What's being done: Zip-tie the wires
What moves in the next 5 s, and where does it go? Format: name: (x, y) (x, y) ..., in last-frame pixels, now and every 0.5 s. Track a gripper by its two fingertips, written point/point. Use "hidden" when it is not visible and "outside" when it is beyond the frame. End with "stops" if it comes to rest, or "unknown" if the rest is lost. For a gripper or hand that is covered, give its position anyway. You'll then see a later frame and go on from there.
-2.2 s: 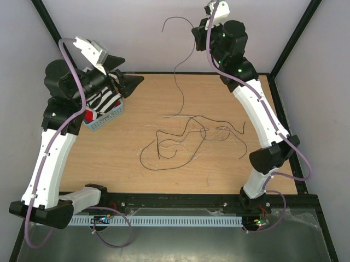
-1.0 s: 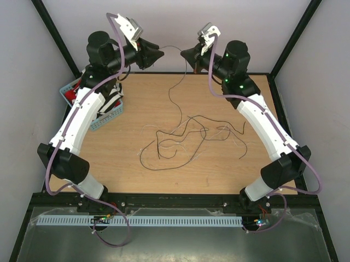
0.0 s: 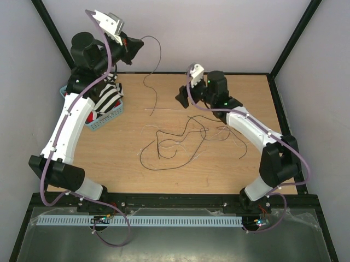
grey wire: (153, 71) (149, 73) (144, 68) (143, 70) (125, 68) (119, 68) (127, 72) (122, 68) (126, 73) (136, 81) (147, 89)
white zip tie: (166, 109) (166, 116) (165, 111) (160, 110) (157, 105) (145, 105) hidden hidden (158, 112) stops
robot's left gripper: (141, 41)/(142, 41) (136, 38)/(136, 38) (133, 33)/(133, 33) (130, 31)/(130, 31) (106, 26)/(107, 26) (102, 31)/(103, 31) (104, 32)/(104, 32) (105, 30)/(105, 30) (107, 31)/(107, 31) (119, 44)/(119, 44) (125, 48)/(126, 48)
robot's right gripper: (176, 97)/(187, 86) (165, 116)/(172, 105) (160, 120)/(166, 109) (158, 114)/(161, 109) (165, 116)/(165, 116) (164, 119)/(171, 109) (148, 127)/(151, 110) (140, 126)/(141, 112) (151, 122)/(157, 106) (158, 123)/(169, 112) (157, 124)/(162, 121)

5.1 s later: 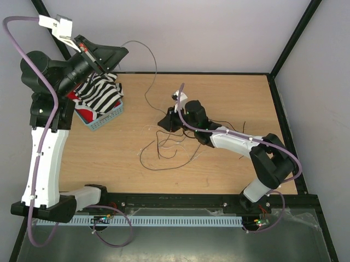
grey wire: (149, 90) (174, 91) (183, 114) (183, 123) (183, 131) (183, 135) (185, 136) stops
robot's left gripper: (125, 48)/(125, 48) (130, 79)/(130, 79) (141, 130)/(141, 130) (144, 139)/(144, 139) (145, 147)/(145, 147) (145, 148)/(146, 148) (147, 150)/(148, 150) (140, 150)/(145, 149) (133, 118)/(144, 118) (143, 120)/(152, 120) (148, 120)/(155, 121)
robot's right gripper: (159, 123)/(160, 122) (206, 112)/(206, 112) (243, 113)/(243, 113) (242, 117)/(242, 117) (237, 122)/(237, 122) (234, 126)/(236, 125) (226, 125)/(239, 119) (221, 115)/(239, 108) (218, 110)/(237, 105) stops

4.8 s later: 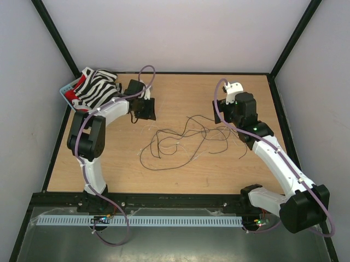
white zip tie: (158, 112) (158, 112) (158, 112) (156, 106) (156, 92) (163, 84) (170, 86) (177, 88) (179, 90) (182, 91) (180, 95)
robot's left gripper: (148, 118)/(155, 119) (149, 121)/(155, 122) (152, 123)/(155, 123) (151, 121)/(151, 121) (149, 101)/(150, 101) (158, 103)/(158, 103) (165, 109)/(165, 109) (169, 111)/(169, 112) (169, 110)/(169, 111) (151, 101)/(159, 107) (151, 107)/(158, 116)
robot's right gripper: (216, 111)/(235, 106) (216, 111)/(235, 106) (216, 111)/(235, 106) (214, 111)/(232, 106) (200, 113)/(215, 107) (177, 121)/(183, 114) (168, 122)/(170, 117) (164, 121)/(165, 118) (164, 117)/(164, 117) (167, 118)/(167, 118) (167, 121)/(167, 121)

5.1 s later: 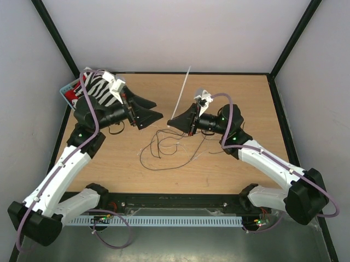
white zip tie: (179, 97) (177, 101) (177, 104) (176, 104) (173, 106) (172, 104) (175, 108) (178, 113) (173, 123) (169, 129) (168, 131)
robot's left gripper: (157, 104)/(163, 114) (179, 103)/(181, 110) (181, 98)/(181, 98) (179, 95)/(179, 96) (176, 101)/(176, 101) (175, 105)/(175, 105) (174, 101)/(176, 105) (148, 91)/(153, 87) (157, 121)/(157, 101) (172, 121)/(172, 111) (174, 114)/(174, 114)
robot's right gripper: (167, 122)/(167, 122) (166, 126)/(166, 126) (167, 129)/(167, 129) (168, 135)/(171, 124) (168, 121)/(172, 110) (167, 116)/(168, 112) (169, 113)/(169, 113) (181, 108)/(181, 108) (175, 113)/(175, 113) (166, 122)/(166, 122) (165, 124)/(165, 124)

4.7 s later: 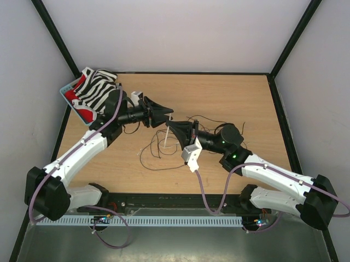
white zip tie: (167, 130) (168, 131) (170, 115) (175, 103) (179, 103) (181, 111) (180, 121) (180, 130) stops
robot's left gripper: (172, 117)/(173, 111) (175, 112)/(175, 112) (172, 82)/(172, 82) (180, 80)/(180, 80) (181, 80)/(181, 80) (182, 98)/(182, 99) (183, 107)/(183, 107) (183, 117)/(183, 117) (184, 116)/(184, 116) (183, 117)/(183, 118) (182, 119)/(182, 119)
robot's right gripper: (165, 123)/(165, 123) (165, 128)/(165, 127) (177, 145)/(185, 127) (184, 137)/(198, 121) (190, 142)/(204, 126) (189, 144)/(202, 128) (186, 148)/(199, 131) (181, 167)/(190, 155) (181, 188)/(189, 178) (176, 182)/(187, 173) (174, 164)/(185, 155)

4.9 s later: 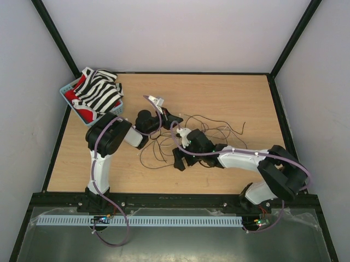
white zip tie: (179, 132) (178, 132) (177, 133) (176, 135) (175, 137) (175, 139) (174, 139) (173, 140) (172, 140) hidden hidden
tangle of dark and white wires: (191, 140) (190, 137) (191, 136) (191, 136) (191, 136) (191, 137) (191, 137) (191, 137) (190, 136) (187, 135) (185, 135)
robot's left gripper: (182, 119)/(182, 119) (182, 119)/(182, 119) (179, 121)/(179, 121) (178, 124)/(178, 124) (177, 127)/(177, 127) (178, 131)/(178, 131) (177, 133)/(177, 133) (177, 133)/(177, 133) (175, 133)/(175, 133) (166, 130)/(167, 130) (166, 130)/(166, 130)
robot's right gripper: (174, 166)/(186, 158) (169, 156)/(179, 147) (169, 155)/(180, 145) (178, 165)/(185, 151) (181, 159)/(185, 149) (180, 160)/(185, 149) (178, 163)/(183, 150) (169, 156)/(175, 144) (166, 149)/(172, 138) (158, 140)/(165, 129) (161, 142)/(169, 128)

